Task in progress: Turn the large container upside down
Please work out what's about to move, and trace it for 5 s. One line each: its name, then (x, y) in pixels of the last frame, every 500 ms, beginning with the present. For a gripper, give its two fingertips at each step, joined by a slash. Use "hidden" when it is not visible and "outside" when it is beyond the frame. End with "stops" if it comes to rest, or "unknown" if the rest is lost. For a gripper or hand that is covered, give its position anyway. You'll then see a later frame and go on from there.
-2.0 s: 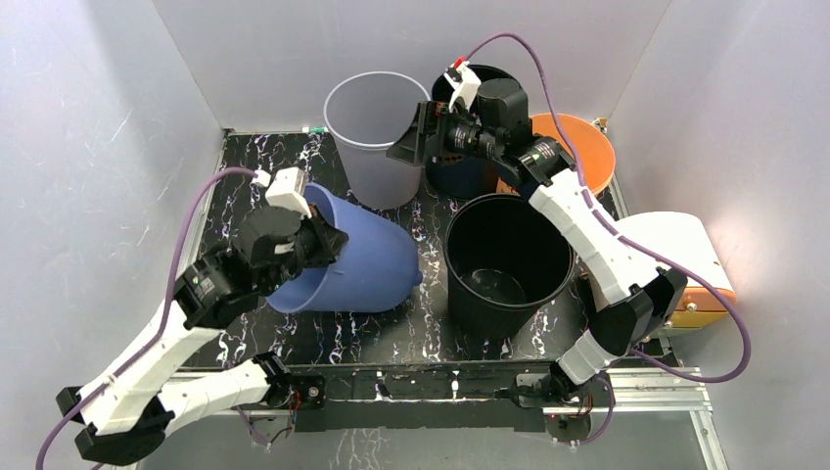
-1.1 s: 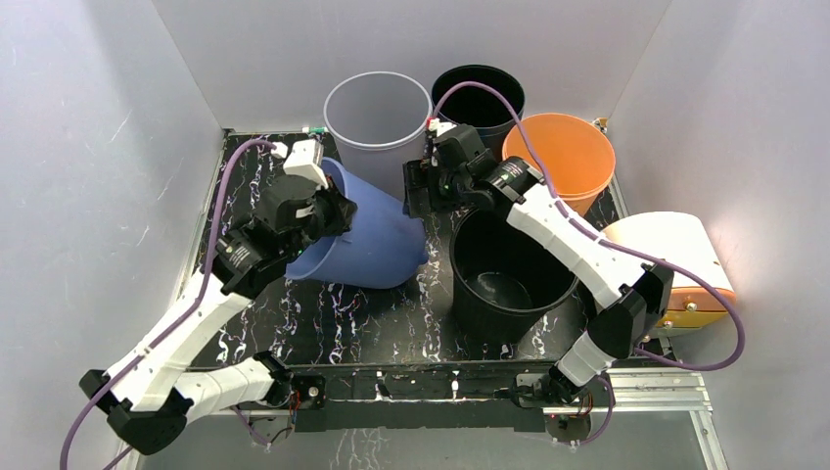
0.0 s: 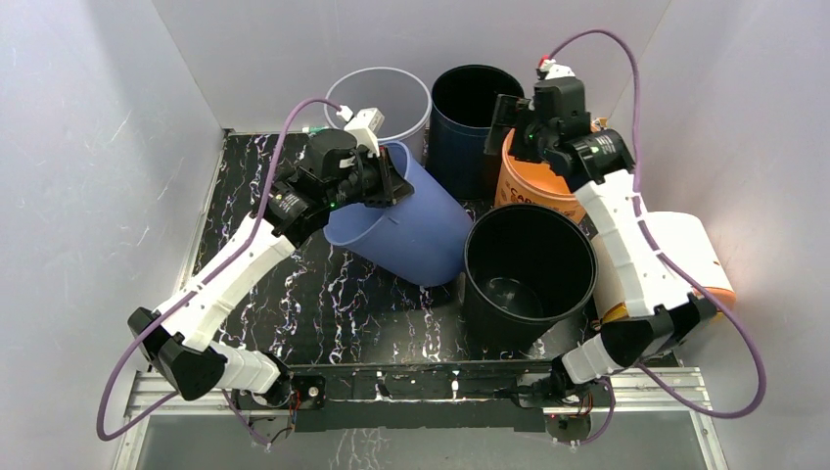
large blue bucket: (398, 217) (385, 237) (382, 250) (379, 249) (379, 249) (381, 248) (382, 243) (372, 235) (371, 232) (371, 231) (365, 229)
robot's left gripper: (412, 187)/(412, 187) (363, 205)/(393, 205) (326, 238)/(366, 238) (311, 245)/(352, 246) (305, 251)/(342, 246) (323, 246)/(323, 246) (319, 244)/(320, 244) (314, 247)/(314, 247) (317, 255)/(317, 255) (319, 265)/(320, 265) (320, 269)/(321, 269)
robot's right gripper: (485, 142)/(526, 148) (478, 153)/(518, 157) (465, 154)/(504, 155) (402, 177)/(439, 170) (401, 204)/(436, 198) (406, 208)/(437, 207) (412, 207)/(442, 211) (421, 193)/(450, 209) (413, 176)/(435, 199) (410, 179)/(430, 200) (409, 178)/(426, 195)

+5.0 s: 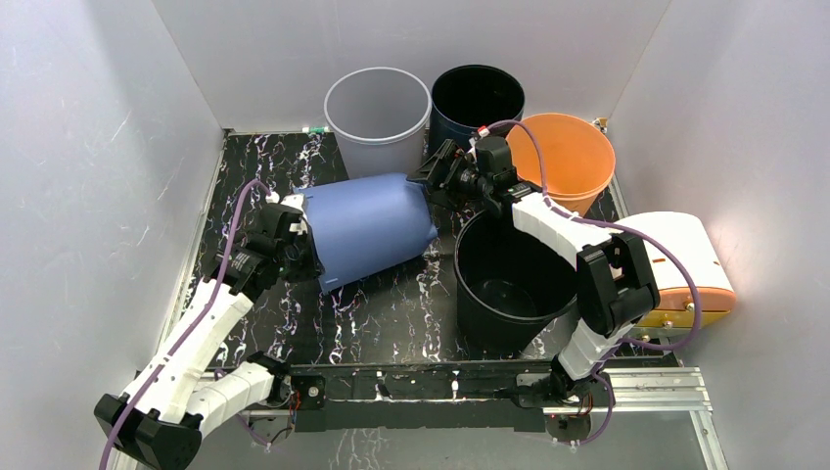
large blue bucket: (364, 229) (363, 229) (362, 229) (362, 227) (362, 221) (364, 210) (364, 211) (349, 218) (294, 215) (279, 214) (274, 212)
robot's left gripper: (320, 269)/(320, 269) (319, 269)/(319, 269) (318, 270)/(319, 270) (318, 270)/(319, 270) (319, 273)/(320, 272) (323, 272)/(323, 272) (335, 272)/(335, 272) (332, 279)/(332, 279) (314, 277)/(331, 275) (274, 229)/(305, 225) (293, 257)/(327, 254)
robot's right gripper: (409, 177)/(427, 196) (411, 173)/(437, 185) (401, 170)/(430, 179) (383, 174)/(409, 184) (382, 177)/(408, 187) (391, 156)/(415, 164) (392, 148)/(416, 154) (373, 154)/(398, 157) (339, 180)/(364, 180) (356, 170)/(387, 168) (400, 162)/(438, 159)

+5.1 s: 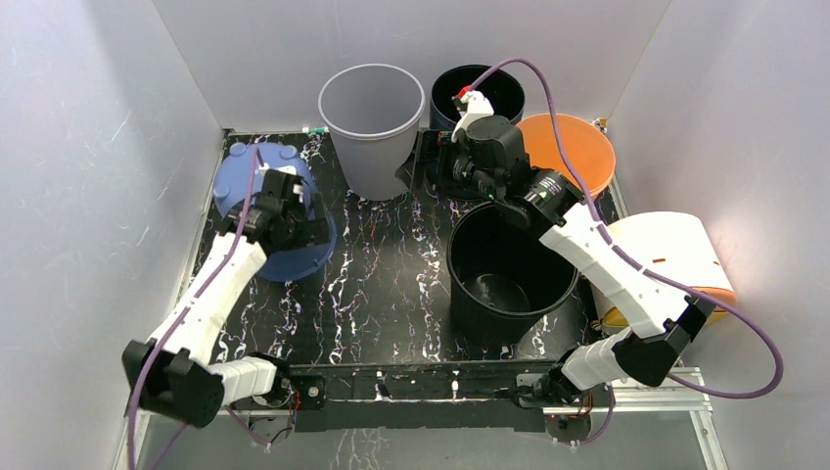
large blue bucket: (274, 212) (272, 167) (275, 147) (276, 139) stops
light grey bucket: (372, 130) (372, 130) (372, 130) (372, 130) (374, 130) (379, 144) (380, 184) (380, 213) (381, 213) (396, 216) (394, 218)
robot's left gripper: (285, 244)/(322, 237) (281, 180)/(311, 170) (292, 123)/(328, 116) (314, 135)/(346, 114) (327, 132)/(344, 118) (334, 147)/(335, 147) (324, 174)/(325, 174) (304, 187)/(342, 179) (361, 166)/(404, 166) (404, 202)/(442, 207) (430, 187)/(467, 192)
robot's right gripper: (397, 172)/(435, 169) (405, 178)/(443, 175) (404, 179)/(442, 177) (428, 174)/(467, 178) (428, 183)/(466, 188) (434, 189)/(473, 195) (441, 185)/(480, 191) (453, 162)/(494, 170) (469, 156)/(511, 165) (483, 155)/(527, 166) (483, 156)/(527, 166)

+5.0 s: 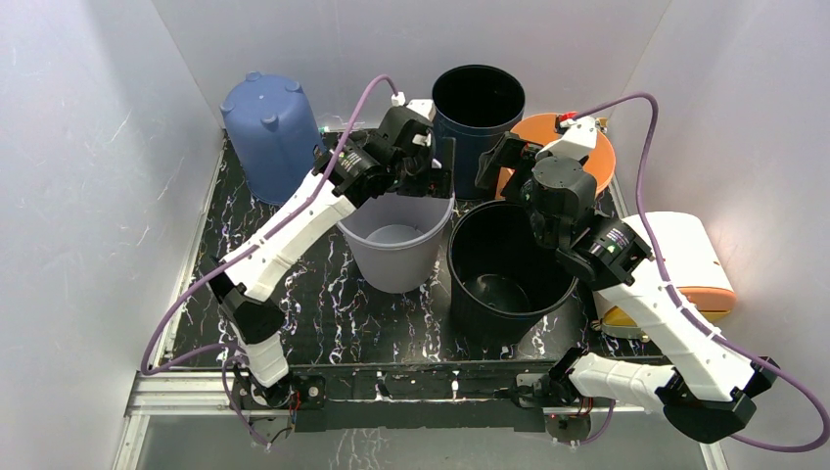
light grey bucket: (394, 218) (391, 217) (383, 218) (383, 224) (382, 230) (379, 236) (376, 222) (370, 214) (367, 208) (368, 202) (371, 199)
robot's left gripper: (413, 184)/(452, 188) (442, 200)/(457, 202) (399, 172)/(400, 172) (357, 174)/(357, 174) (338, 198)/(343, 193) (314, 227)/(340, 211) (308, 226)/(332, 214) (314, 233)/(332, 224) (313, 233)/(331, 225) (319, 243)/(337, 235) (320, 253)/(344, 242)
robot's right gripper: (483, 155)/(526, 166) (485, 155)/(528, 166) (482, 157)/(525, 166) (463, 162)/(505, 169) (409, 168)/(448, 164) (412, 200)/(449, 195) (416, 212)/(451, 212) (403, 211)/(433, 214) (400, 193)/(426, 197) (396, 170)/(418, 175) (390, 174)/(409, 178)

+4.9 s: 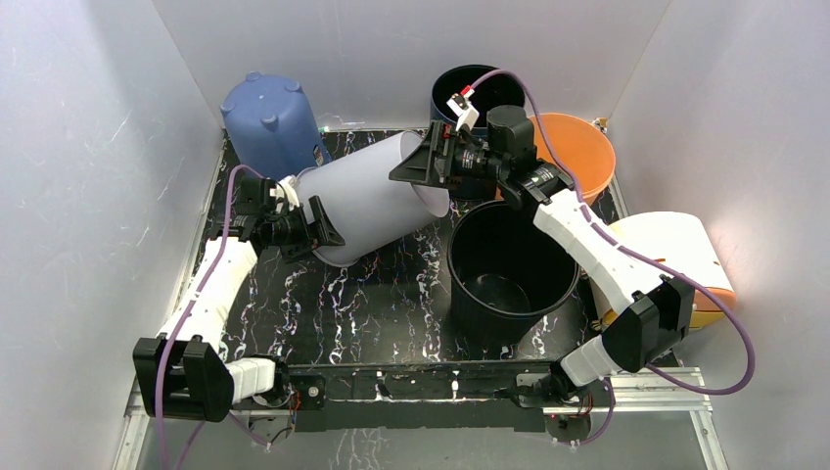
light grey bucket: (371, 199) (370, 200) (406, 215) (422, 203) (425, 199) (424, 199) (415, 204) (396, 226) (375, 236) (375, 236) (379, 230)
robot's left gripper: (319, 253)/(343, 242) (317, 260)/(342, 249) (313, 267)/(340, 256) (316, 192)/(342, 185) (354, 144)/(378, 142) (386, 149)/(393, 150) (360, 172)/(361, 172) (330, 204)/(332, 204) (313, 217)/(314, 216) (316, 214)/(318, 213) (324, 199)/(326, 199)
robot's right gripper: (389, 176)/(407, 180) (378, 186)/(394, 188) (359, 196)/(375, 197) (410, 169)/(447, 172) (428, 175)/(467, 180) (432, 174)/(471, 180) (447, 177)/(487, 184) (420, 178)/(455, 182) (415, 198)/(449, 204) (407, 208)/(437, 217) (413, 190)/(444, 200)

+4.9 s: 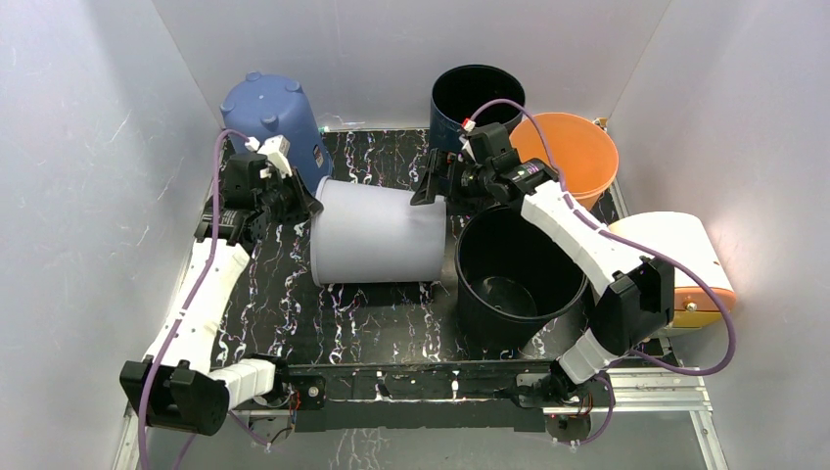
light grey bucket: (377, 232) (389, 217) (413, 204) (412, 214) (402, 209) (393, 203) (393, 203) (393, 203) (392, 200) (387, 178) (376, 142)
robot's left gripper: (321, 207)/(322, 207) (328, 197)/(329, 196) (347, 224)/(349, 224) (344, 242)/(347, 241) (334, 245)/(349, 241) (320, 236)/(338, 232) (329, 235)/(347, 231) (368, 243)/(386, 243) (430, 259)/(450, 265) (396, 195)/(416, 194) (400, 213)/(420, 212)
robot's right gripper: (410, 202)/(441, 211) (414, 170)/(446, 180) (400, 143)/(427, 151) (384, 155)/(407, 162) (377, 167)/(402, 175) (395, 172)/(426, 175) (418, 157)/(454, 161) (432, 151)/(470, 157) (445, 148)/(484, 157) (475, 139)/(514, 152) (467, 156)/(510, 163)

